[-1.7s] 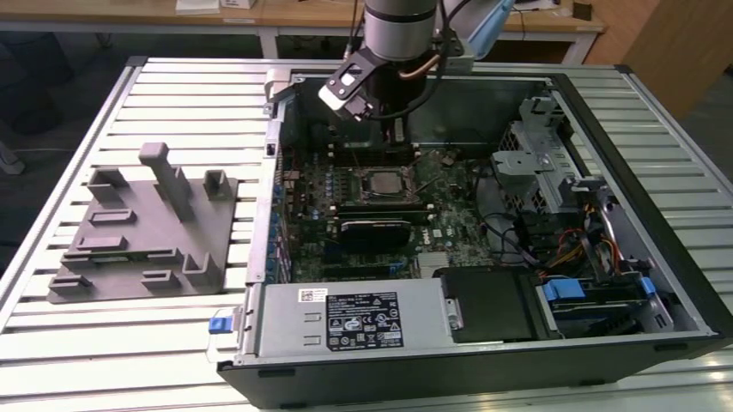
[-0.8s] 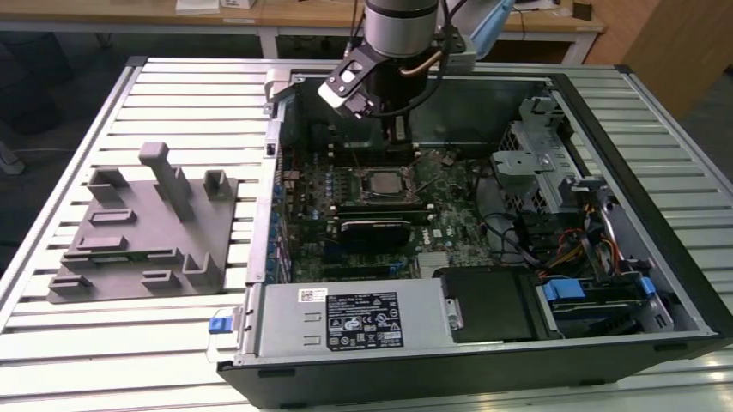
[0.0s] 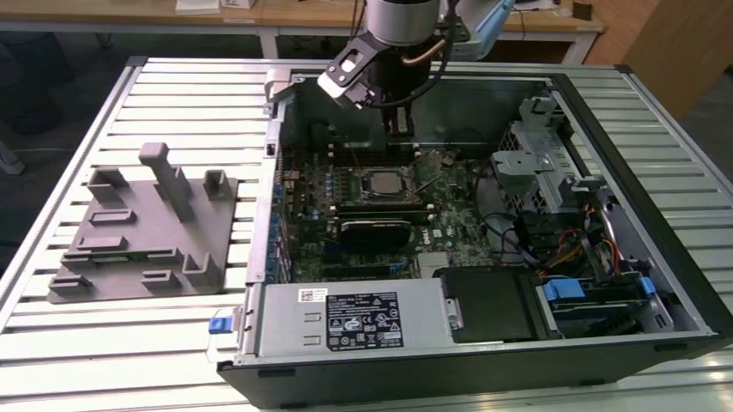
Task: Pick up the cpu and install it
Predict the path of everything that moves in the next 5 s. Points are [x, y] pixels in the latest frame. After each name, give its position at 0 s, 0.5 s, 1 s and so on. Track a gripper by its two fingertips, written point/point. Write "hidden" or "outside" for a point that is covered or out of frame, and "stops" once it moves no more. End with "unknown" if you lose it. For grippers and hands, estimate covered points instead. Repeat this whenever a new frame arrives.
gripper: [391, 158]/[391, 158] [392, 158]/[392, 157] [399, 158]/[399, 157] [402, 158]/[402, 157] [405, 158]/[405, 157] [408, 158]/[408, 157] [413, 157]/[412, 157] [416, 157]/[416, 157] [418, 158]/[418, 157] [421, 157]/[421, 157] [425, 156]/[425, 156]

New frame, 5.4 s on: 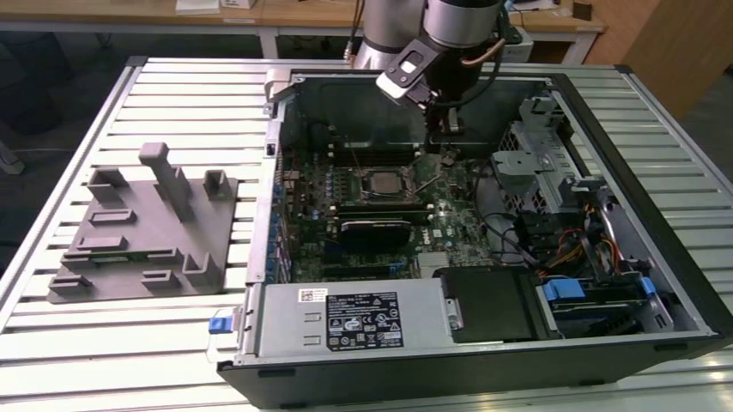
gripper: [430, 157]/[429, 156] [433, 157]/[433, 157] [438, 158]/[438, 157] [443, 158]/[443, 158] [445, 160]/[445, 159] [448, 161]/[448, 161] [447, 164]/[447, 164] [447, 166]/[447, 166] [445, 167]/[445, 167] stops

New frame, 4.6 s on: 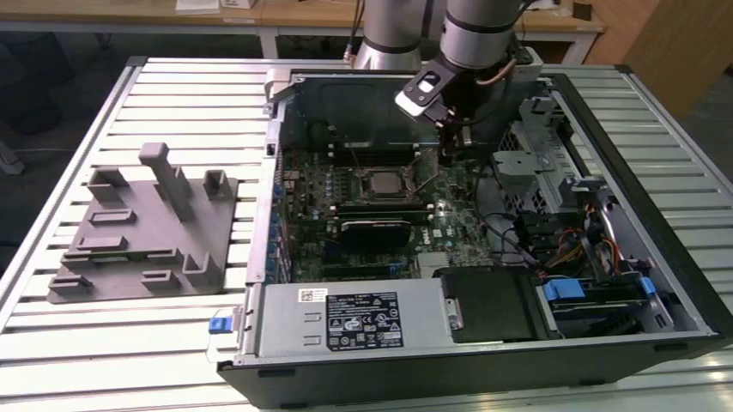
gripper: [442, 167]/[442, 167] [440, 167]/[440, 167] [439, 167]/[439, 167] [437, 167]/[437, 167] [434, 167]/[434, 167] [432, 167]/[432, 167] [430, 167]/[430, 167] stops

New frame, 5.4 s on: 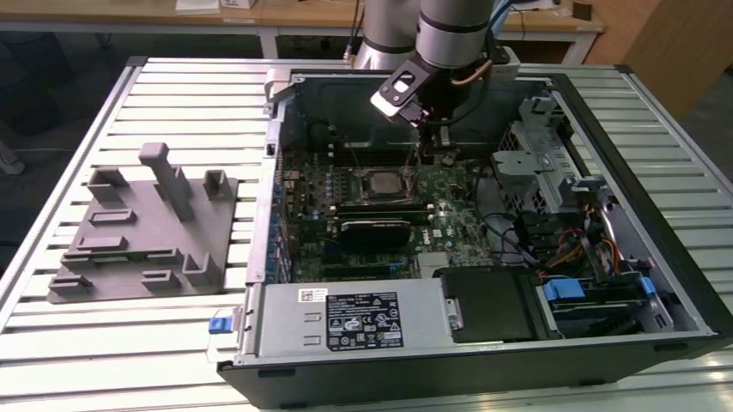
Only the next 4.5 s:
metal CPU socket load plate: [410, 166] [409, 166] [409, 166] [408, 166] [408, 166] [407, 166] [399, 172] [386, 183] stops

